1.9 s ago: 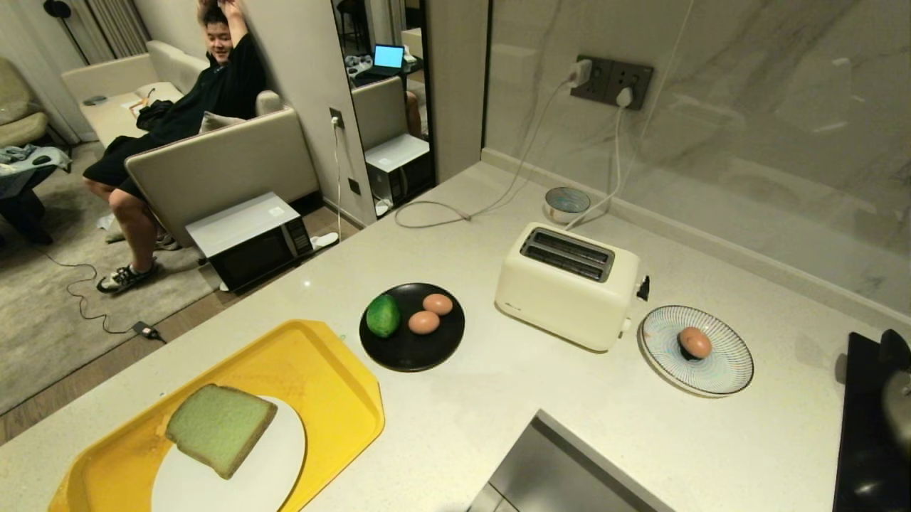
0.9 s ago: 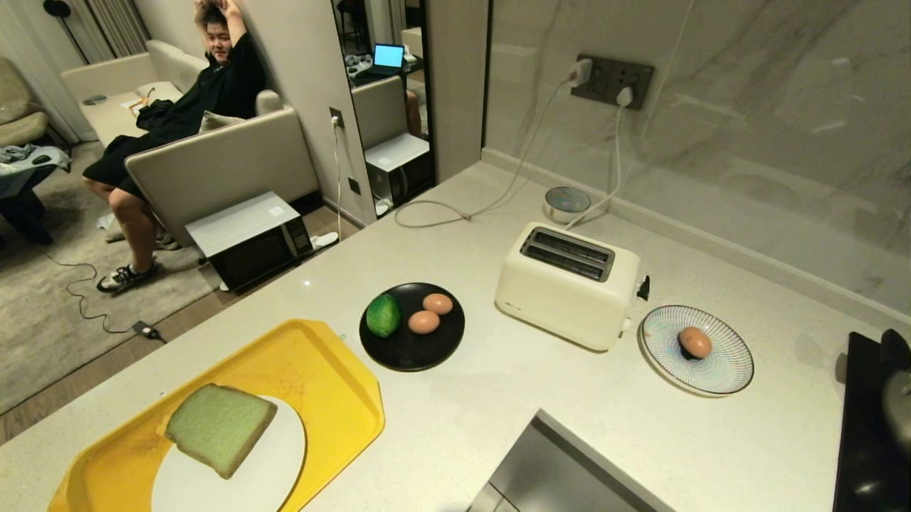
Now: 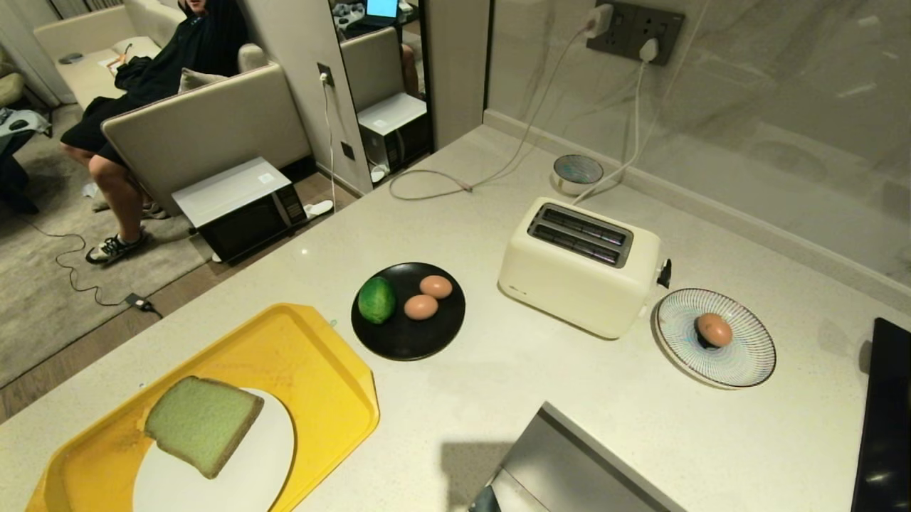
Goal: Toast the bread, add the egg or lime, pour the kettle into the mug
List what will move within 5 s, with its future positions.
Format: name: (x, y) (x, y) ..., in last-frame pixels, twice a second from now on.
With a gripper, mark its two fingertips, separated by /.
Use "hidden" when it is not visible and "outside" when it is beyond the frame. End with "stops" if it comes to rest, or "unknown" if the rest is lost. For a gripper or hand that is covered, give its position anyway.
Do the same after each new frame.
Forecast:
robot's right gripper: outside outside outside outside outside outside (853, 341)/(863, 340) (764, 331)/(810, 325) (719, 328)/(777, 324) (708, 330)/(768, 328) (704, 332)/(764, 330)

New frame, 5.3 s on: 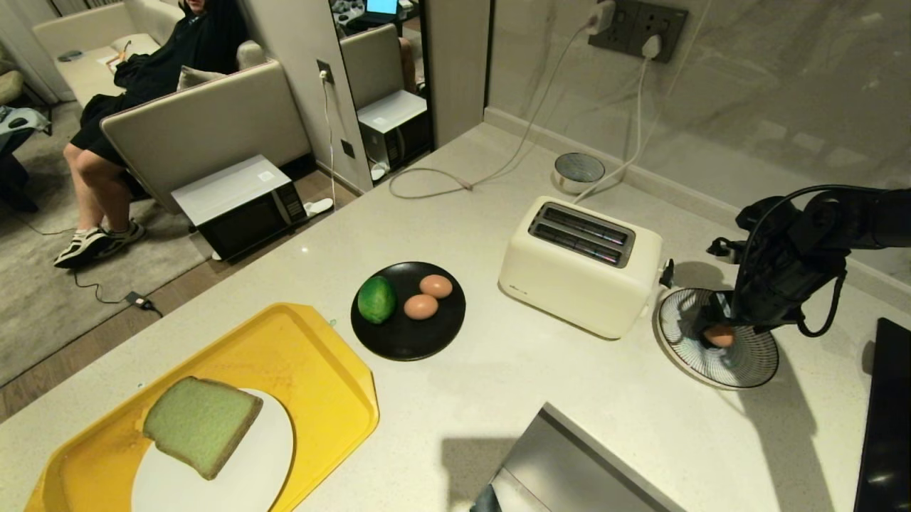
brown egg: (716, 330) (716, 330) (716, 330) (716, 330) (717, 331) (714, 326) (704, 310) (708, 305) (711, 306) (704, 304) (700, 303)
robot's right gripper: (702, 333)/(762, 331) (697, 333)/(759, 332) (693, 333)/(754, 333) (693, 331)/(754, 331) (693, 334)/(754, 334) (707, 337)/(741, 338) (725, 340)/(726, 340) (733, 339)/(734, 339) (744, 324)/(745, 324) (744, 316)/(745, 316) (744, 314)/(745, 314)

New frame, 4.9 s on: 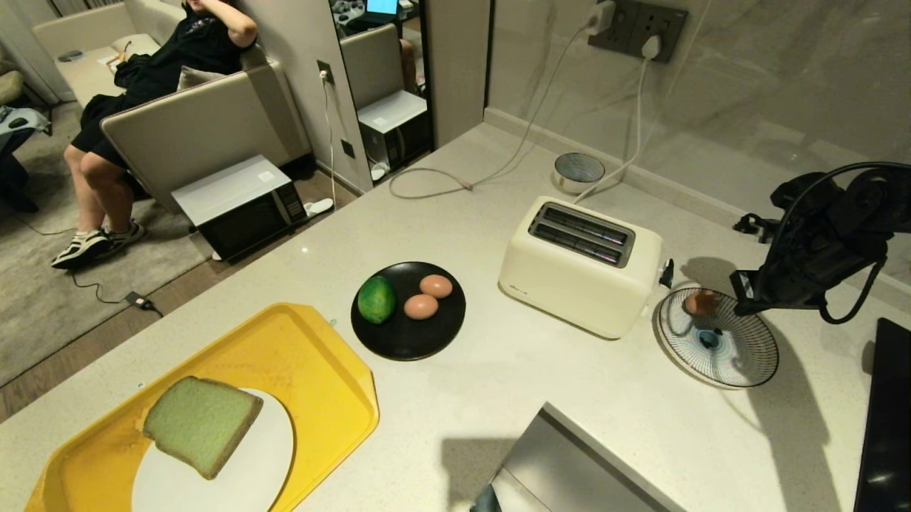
robot's right gripper: (744, 314)/(745, 314) (730, 312)/(758, 312) (714, 313)/(762, 313) (703, 318)/(754, 315) (695, 319)/(748, 315) (689, 318)/(741, 313) (690, 310)/(744, 305) (697, 299)/(753, 294) (703, 287)/(760, 282) stops

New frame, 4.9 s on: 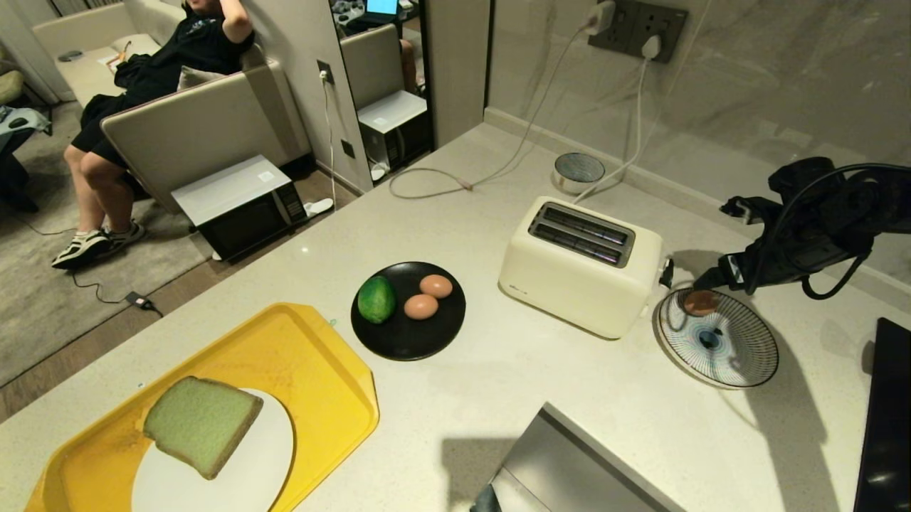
brown egg: (700, 303) (700, 303) (700, 303) (701, 303) (701, 303) (703, 304) (709, 310) (715, 316) (719, 322) (724, 328) (730, 335)
robot's right gripper: (702, 289)/(758, 282) (712, 290)/(743, 285) (720, 292)/(721, 292) (713, 283)/(714, 283) (708, 282)/(709, 281) (709, 291)/(709, 291) (712, 299)/(713, 299) (715, 303)/(716, 303) (719, 308)/(719, 308) (728, 315)/(729, 315) (731, 317)/(732, 317)

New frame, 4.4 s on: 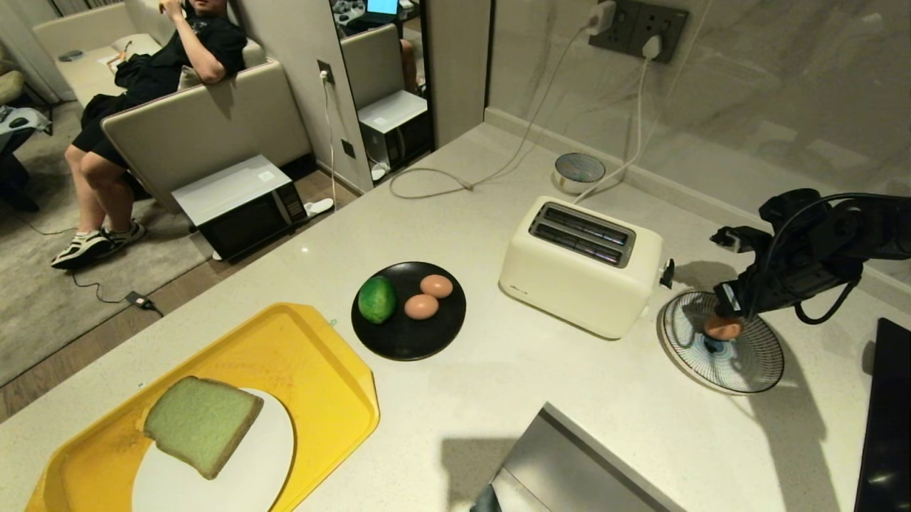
brown egg: (723, 327) (729, 334) (735, 340) (740, 346) (741, 347) (748, 358) stops
blue and white striped plate: (723, 341) (728, 347) (733, 354) stops
robot's right gripper: (726, 314)/(726, 313) (731, 318)/(732, 318) (732, 321)/(733, 321) (737, 331)/(738, 331) (741, 334)/(742, 334) (745, 338)/(746, 337) (746, 335)/(747, 335) (751, 328)/(752, 328) (786, 334)/(786, 334) (827, 359)/(827, 358) (812, 379)/(809, 348)

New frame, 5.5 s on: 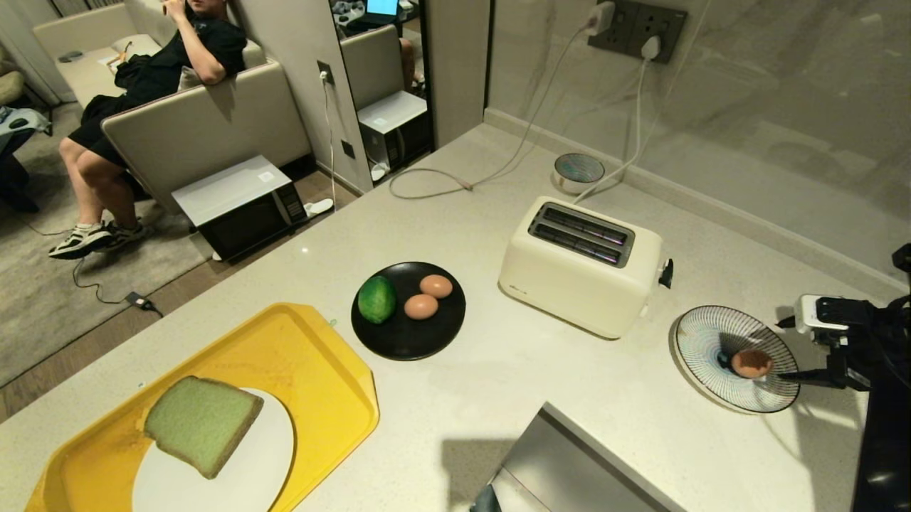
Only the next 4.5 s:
robot's right gripper: (788, 380)/(785, 331) (780, 391)/(775, 335) (776, 396)/(770, 338) (768, 396)/(762, 338) (762, 397)/(756, 339) (755, 395)/(748, 338) stops

